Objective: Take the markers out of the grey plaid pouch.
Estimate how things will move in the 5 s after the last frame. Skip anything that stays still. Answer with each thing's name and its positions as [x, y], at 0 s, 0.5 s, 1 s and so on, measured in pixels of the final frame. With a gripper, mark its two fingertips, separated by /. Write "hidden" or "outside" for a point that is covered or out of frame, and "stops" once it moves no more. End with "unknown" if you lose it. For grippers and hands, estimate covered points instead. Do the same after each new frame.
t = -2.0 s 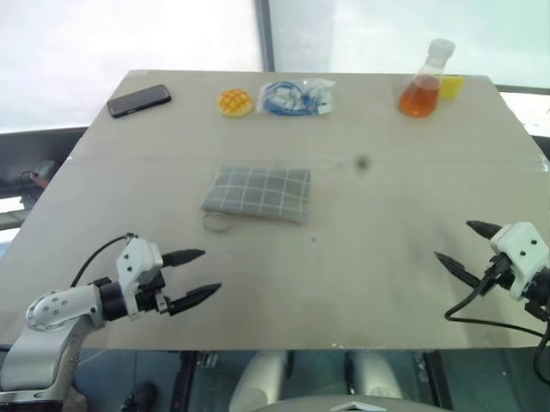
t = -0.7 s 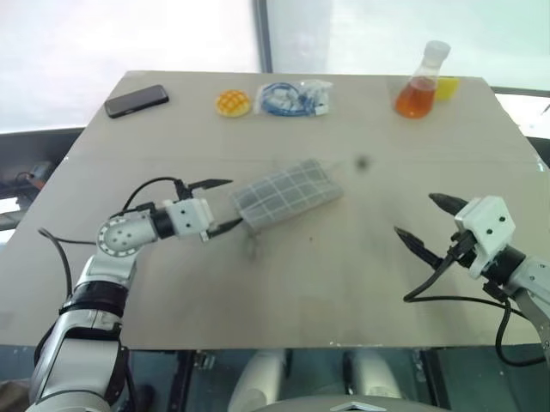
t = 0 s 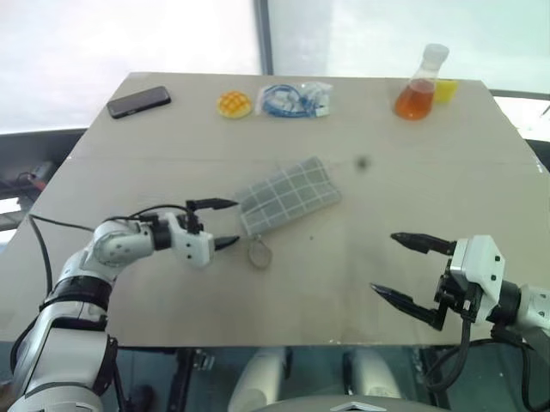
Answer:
grey plaid pouch: [287, 197] [295, 190] [315, 169] [314, 167] [309, 163] [308, 164] [325, 170] [331, 179] [332, 187] [333, 195] [328, 221]
left gripper: [239, 203]/[240, 237] [281, 202]/[273, 220] [309, 176]/[313, 188] [307, 184]/[311, 190] [302, 183]/[306, 187] [299, 187]/[301, 193] [298, 183]/[300, 190] [293, 188]/[296, 194] [291, 194]/[294, 199] [290, 199]/[292, 204] [287, 210]/[290, 215]
right gripper: [390, 235]/[370, 285] [385, 228]/[363, 272] [354, 208]/[328, 232] [333, 195]/[307, 213] [337, 191]/[310, 211] [335, 191]/[308, 212] [328, 189]/[302, 208] [363, 183]/[361, 187] [350, 189]/[350, 192] [337, 195]/[339, 197] [337, 227]/[337, 232]

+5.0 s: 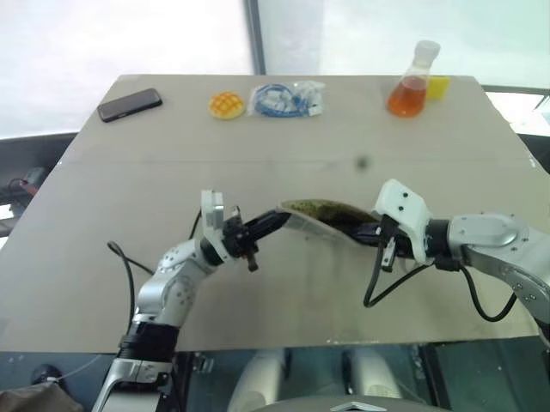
grey plaid pouch: [328, 221] [320, 220] [323, 219] [328, 219] [323, 204] [294, 186] [304, 191] [314, 195] [315, 209] [303, 211] [299, 211]
green highlighter: hidden hidden hidden [347, 220] [371, 108] [436, 191] [428, 200] [426, 204] stops
black marker with red cap: hidden hidden hidden hidden [328, 203] [297, 185] [302, 189] hidden [321, 209] hidden hidden
left gripper: [287, 210]/[290, 215] [284, 227]/[286, 233] [287, 221]/[289, 225] [287, 211]/[290, 215] [277, 193]/[278, 196] [247, 183]/[249, 186] [260, 194]/[261, 198] [273, 201]/[275, 205] [279, 211]/[281, 215] [278, 223]/[280, 227] [280, 225]/[281, 229]
right gripper: [337, 227]/[337, 232] [308, 227]/[308, 231] [319, 216]/[314, 227] [338, 203]/[326, 222] [375, 82]/[361, 77] [430, 169]/[419, 182] [404, 170]/[396, 183] [356, 180]/[354, 186] [316, 209]/[315, 217] [294, 214]/[293, 224] [294, 209]/[293, 220]

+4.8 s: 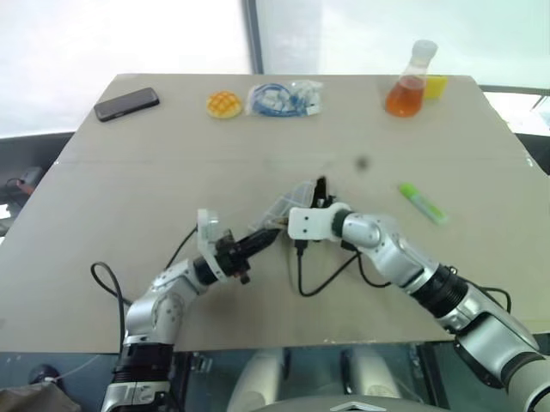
grey plaid pouch: [297, 211] [304, 212] [311, 212] [323, 220] [321, 227] [319, 234] [317, 239] stops
green highlighter: [423, 203] hidden hidden [423, 203] [423, 203] [422, 203] [421, 203] [416, 202] [411, 205] [416, 205] [418, 205]
left gripper: [279, 227]/[281, 231] [280, 222]/[282, 225] [281, 216]/[282, 220] [280, 212]/[282, 215] [279, 220]/[280, 224] [277, 229]/[279, 232] [276, 235]/[278, 239] [277, 240]/[278, 244] [282, 247]/[284, 251] [279, 238]/[280, 242] [275, 235]/[277, 238]
right gripper: [283, 216]/[282, 227] [310, 198]/[310, 208] [338, 180]/[338, 189] [373, 171]/[372, 178] [357, 192]/[356, 199] [341, 214]/[341, 221] [327, 233]/[327, 241] [302, 228]/[303, 239] [298, 240]/[300, 251] [310, 232]/[311, 243] [320, 224]/[323, 233]

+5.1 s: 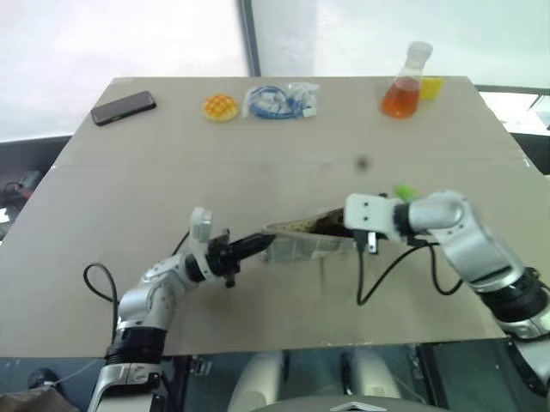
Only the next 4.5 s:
grey plaid pouch: [315, 237] [308, 232] [303, 227] [306, 221] [316, 227] [314, 221] [287, 198] [256, 184] [255, 175] [262, 171]
black marker with red cap: hidden hidden hidden hidden [325, 234] [343, 227] [398, 227] [425, 234] [421, 239] [421, 242]
left gripper: [274, 234]/[276, 238] [275, 236]/[276, 239] [276, 238]/[277, 241] [276, 240]/[278, 243] [273, 229]/[274, 233] [269, 210]/[271, 213] [244, 197]/[246, 200] [212, 186]/[215, 189] [200, 178]/[208, 187] [211, 221]/[223, 236]
right gripper: [322, 222]/[325, 232] [301, 227]/[304, 239] [284, 230]/[287, 242] [286, 225]/[288, 234] [313, 221]/[314, 229] [336, 218]/[335, 230] [395, 219]/[392, 228] [423, 218]/[409, 231] [377, 210]/[363, 234] [392, 247]/[374, 273]

